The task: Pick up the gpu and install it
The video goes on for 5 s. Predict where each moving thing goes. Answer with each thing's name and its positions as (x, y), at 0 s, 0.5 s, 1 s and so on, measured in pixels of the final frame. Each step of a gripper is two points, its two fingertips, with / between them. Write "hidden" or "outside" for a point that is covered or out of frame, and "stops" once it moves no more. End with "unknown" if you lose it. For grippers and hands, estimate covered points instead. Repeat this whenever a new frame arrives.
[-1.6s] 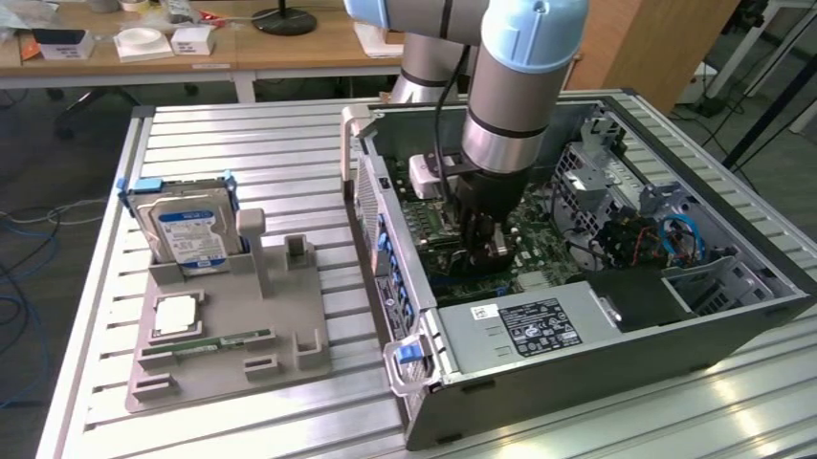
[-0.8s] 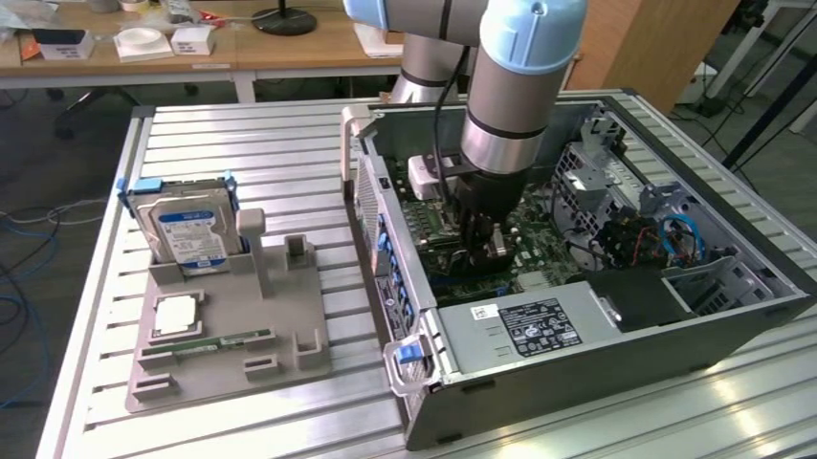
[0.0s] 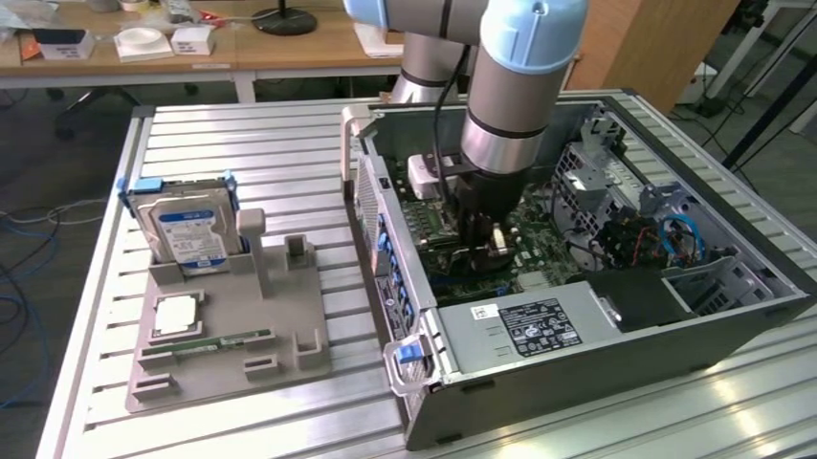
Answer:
gripper: (459, 251)/(467, 270) (460, 237)/(472, 266) (463, 229)/(475, 257) (465, 236)/(472, 252) (467, 241)/(469, 246) stops

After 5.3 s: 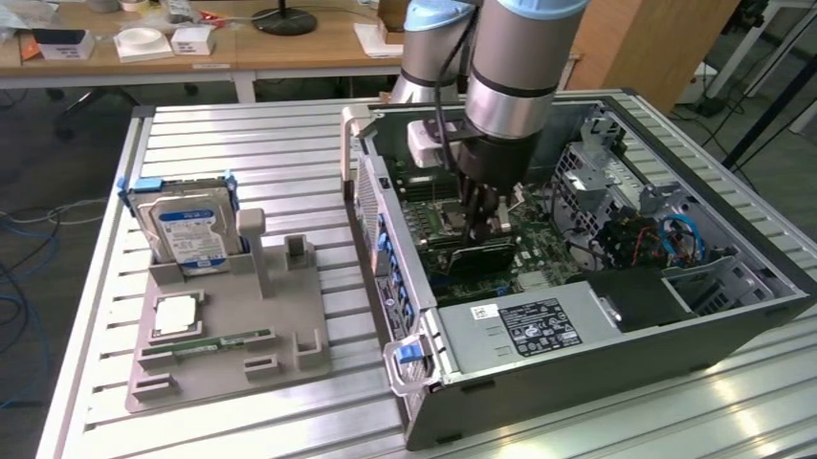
gripper: (465, 241)/(465, 241) (450, 238)/(450, 239) (434, 237)/(434, 238) (428, 238)/(429, 238) (420, 238)/(420, 238) (412, 237)/(412, 237) (410, 234)/(410, 235) stops

